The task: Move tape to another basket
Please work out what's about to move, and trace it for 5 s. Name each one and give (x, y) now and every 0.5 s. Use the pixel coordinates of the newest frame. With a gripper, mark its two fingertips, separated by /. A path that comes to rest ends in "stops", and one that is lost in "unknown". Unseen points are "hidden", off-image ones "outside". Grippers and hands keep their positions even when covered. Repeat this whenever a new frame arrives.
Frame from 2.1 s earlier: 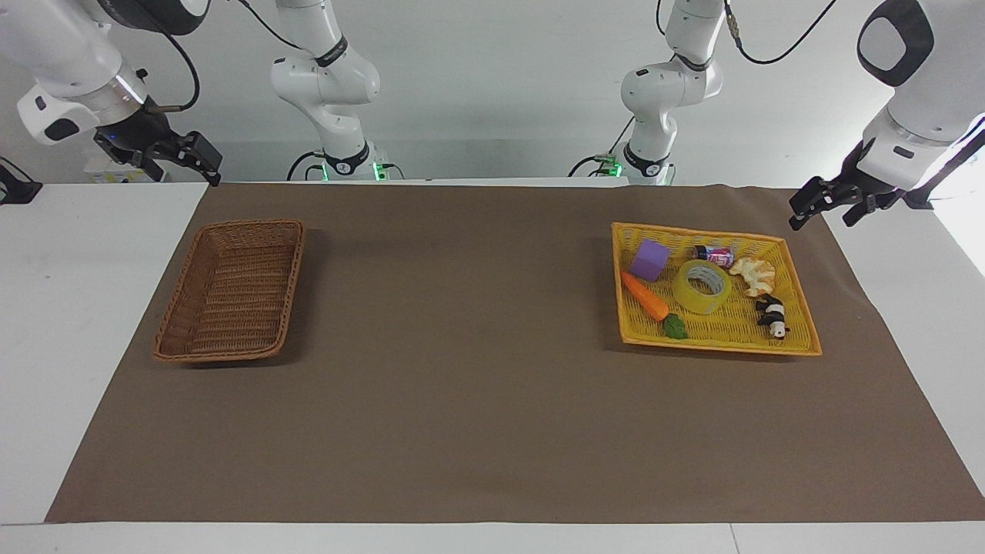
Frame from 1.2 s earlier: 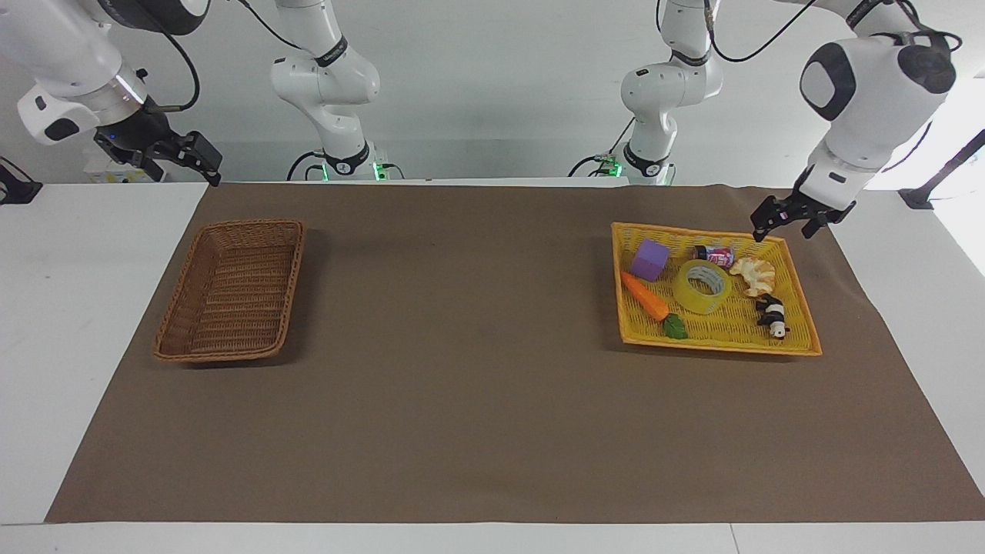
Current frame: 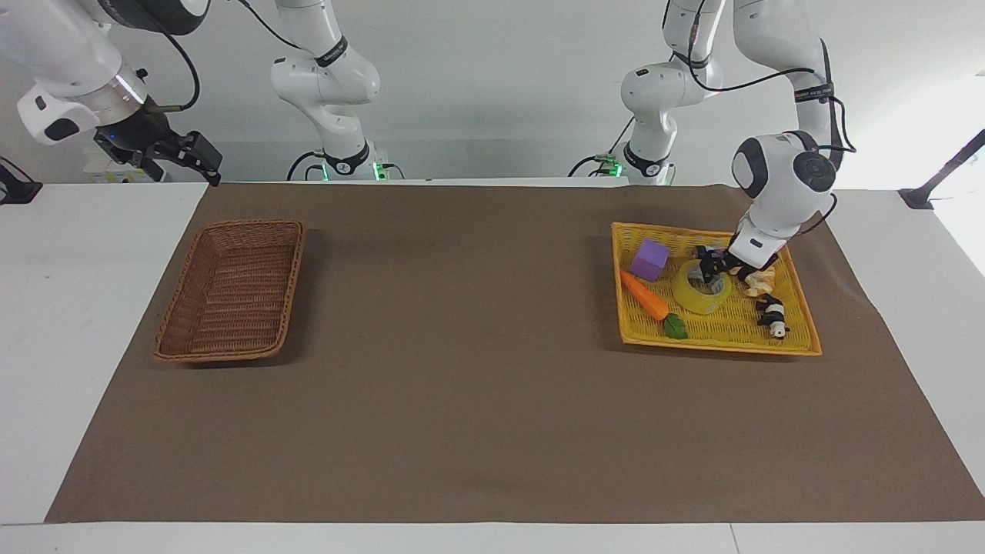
yellow tape roll: (702, 286) (702, 285) (707, 283) (702, 279) (606, 268) (535, 246) (550, 255) stops
robot's left gripper: (708, 281)/(740, 279) (703, 289)/(732, 286) (714, 289)/(723, 288) (728, 287)/(737, 286) (608, 275)/(617, 274) (543, 256)/(553, 256) (562, 265)/(571, 265) stops
robot's right gripper: (161, 176)/(215, 181) (161, 176)/(215, 181) (161, 176)/(215, 181) (161, 176)/(215, 181) (161, 177)/(215, 181) (219, 192)/(258, 177) (329, 215)/(354, 187) (418, 246)/(441, 217) (459, 257)/(482, 232) (490, 243)/(514, 218) (498, 253)/(523, 228)

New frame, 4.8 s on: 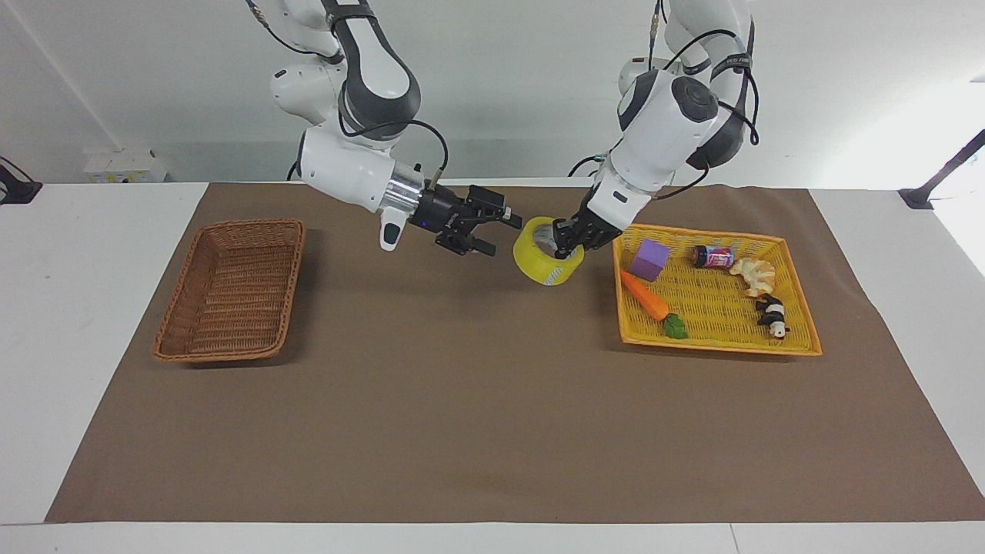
yellow tape roll: (548, 251) (548, 251) (549, 251) (549, 251) (549, 251) (549, 251) (551, 251) (551, 251) (549, 253) (494, 279) (346, 277)
robot's left gripper: (560, 261)/(569, 260) (559, 260)/(569, 260) (560, 260)/(569, 259) (561, 260)/(570, 260) (561, 260)/(570, 260) (561, 260)/(570, 260) (561, 260)/(571, 260) (563, 260)/(572, 260) (564, 249)/(589, 248) (663, 230)/(705, 224) (760, 237)/(805, 226)
robot's right gripper: (496, 249)/(520, 224) (506, 258)/(531, 234) (515, 257)/(541, 233) (519, 257)/(541, 236) (521, 255)/(543, 235) (527, 252)/(548, 232) (527, 252)/(547, 234) (531, 252)/(546, 239) (530, 253)/(545, 240) (489, 275)/(502, 263) (331, 280)/(339, 270)

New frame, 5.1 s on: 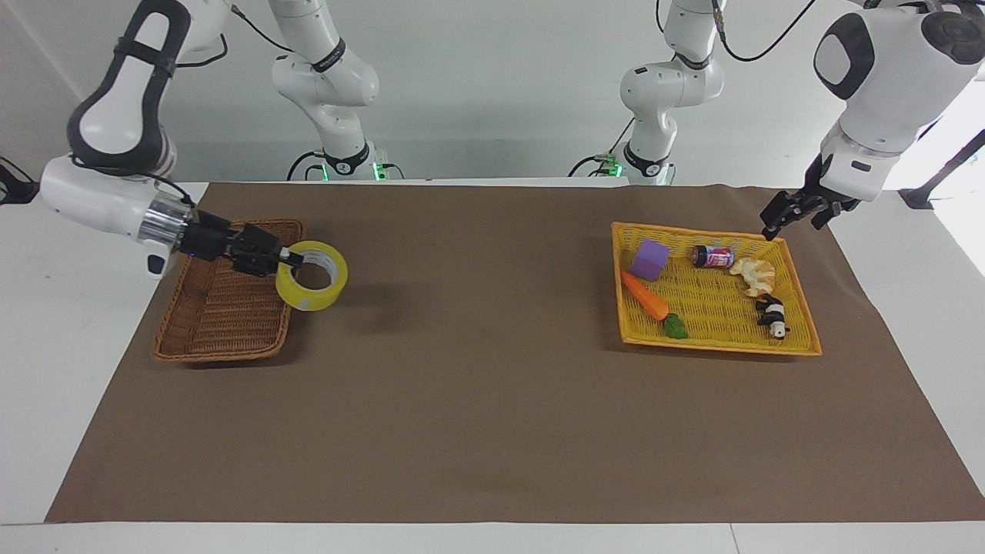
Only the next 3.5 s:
yellow tape roll: (311, 275) (242, 259) (249, 265) (256, 269) (257, 269) (253, 275) stops
robot's left gripper: (769, 236)/(815, 226) (785, 235)/(831, 225) (790, 229)/(836, 219) (788, 225)/(836, 215) (756, 226)/(806, 220) stops
robot's right gripper: (300, 274)/(306, 263) (229, 258)/(235, 248) (235, 264)/(241, 253) (243, 269)/(250, 258) (244, 268)/(253, 257) (214, 275)/(237, 253) (178, 264)/(220, 249) (172, 217)/(225, 215)

